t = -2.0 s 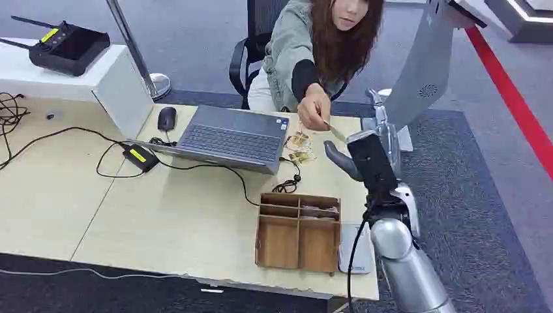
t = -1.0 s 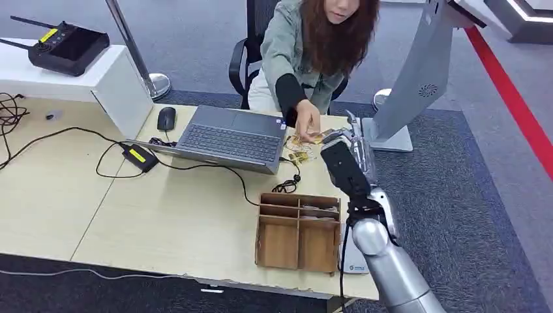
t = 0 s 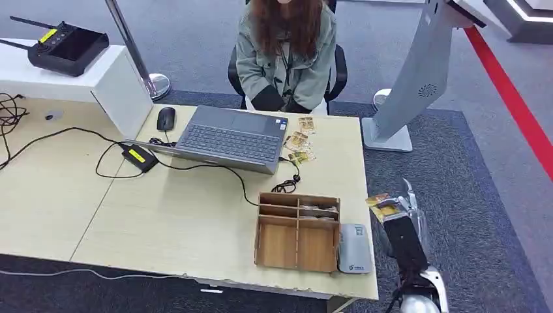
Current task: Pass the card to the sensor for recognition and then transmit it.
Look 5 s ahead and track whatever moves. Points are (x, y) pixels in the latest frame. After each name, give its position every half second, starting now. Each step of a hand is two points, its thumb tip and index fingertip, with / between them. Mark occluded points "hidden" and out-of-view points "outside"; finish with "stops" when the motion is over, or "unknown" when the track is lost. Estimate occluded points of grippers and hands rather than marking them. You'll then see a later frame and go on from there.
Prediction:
yellow printed card: (383, 207) (371, 227) hidden hidden hidden hidden (339, 89) (321, 105) hidden hidden hidden
right robot hand: (383, 213)/(378, 204) (372, 232)/(367, 223) (371, 235)/(368, 227) (370, 239)/(368, 230) (365, 217)/(363, 207) (353, 156)/(350, 144) (340, 95)/(338, 80) (315, 108)/(312, 94) (297, 109)/(308, 85) (323, 139)/(338, 97) (335, 175)/(348, 130)
human hand on the left: outside outside outside outside outside outside (288, 50)/(318, 67) (285, 95)/(299, 97) (273, 105)/(284, 107) (288, 158)/(295, 166) (288, 147)/(299, 150)

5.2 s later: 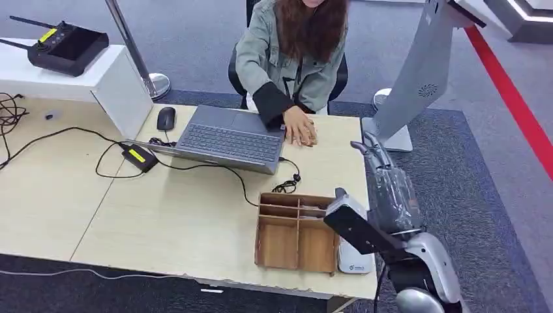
yellow printed card: hidden hidden hidden hidden (317, 137) (323, 137) (321, 131) (319, 125) stops
right robot hand: (340, 189)/(352, 144) (336, 196)/(335, 175) (328, 207)/(329, 183) (326, 210)/(327, 190) (325, 213)/(326, 196) (324, 214)/(325, 197) (322, 214)/(323, 195) (320, 215)/(322, 193) (318, 216)/(320, 193) (317, 216)/(318, 197) (318, 216)/(321, 198)
human hand on the left: (289, 142)/(300, 144) (290, 137)/(302, 144) (295, 140)/(308, 144) (296, 139)/(307, 143) (295, 135)/(302, 140) (304, 141)/(314, 144) (302, 135)/(312, 138) (300, 130)/(310, 132) (302, 126)/(311, 125) (307, 125)/(313, 121) (297, 125)/(303, 127)

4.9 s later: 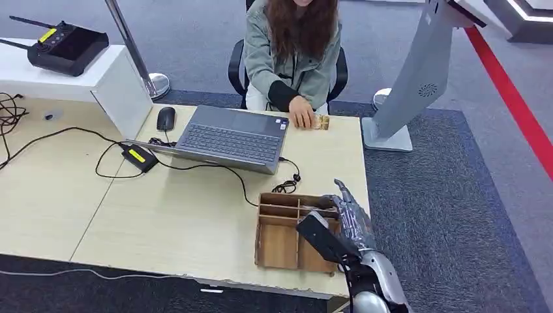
right robot hand: (318, 216)/(321, 198) (319, 215)/(322, 198) (320, 215)/(322, 198) (319, 214)/(322, 197) (319, 214)/(321, 197) (320, 214)/(323, 197) (321, 214)/(326, 198) (321, 217)/(323, 208) (319, 217)/(320, 209) (323, 205)/(322, 195) (368, 175)/(365, 162)
human hand on the left: (296, 125)/(302, 128) (302, 125)/(311, 125) (313, 130)/(318, 120) (317, 130)/(322, 122) (312, 136)/(322, 131) (307, 140)/(320, 137) (308, 139)/(318, 137) (309, 134)/(314, 121) (315, 132)/(324, 120) (313, 129)/(323, 126) (301, 125)/(314, 126)

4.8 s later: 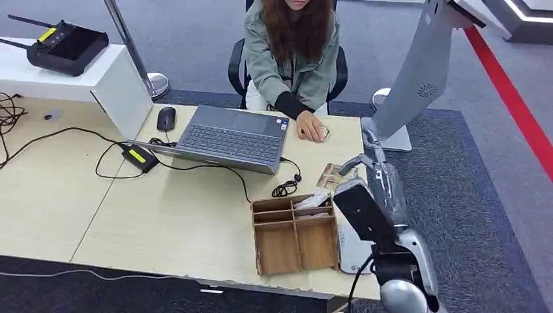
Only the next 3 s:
yellow printed card: (338, 178) (396, 155) (370, 92) (339, 102) (314, 113) (314, 127) (315, 134)
right robot hand: (342, 182)/(340, 172) (406, 164)/(401, 147) (380, 99)/(377, 83) (342, 108)/(356, 89) (327, 122)/(355, 106) (361, 182)/(390, 170) (360, 214)/(386, 204)
human hand on the left: (301, 137)/(314, 140) (302, 107)/(313, 104) (315, 89)/(354, 92) (312, 101)/(334, 102) (305, 115)/(315, 114) (297, 131)/(305, 134) (298, 141)/(308, 144)

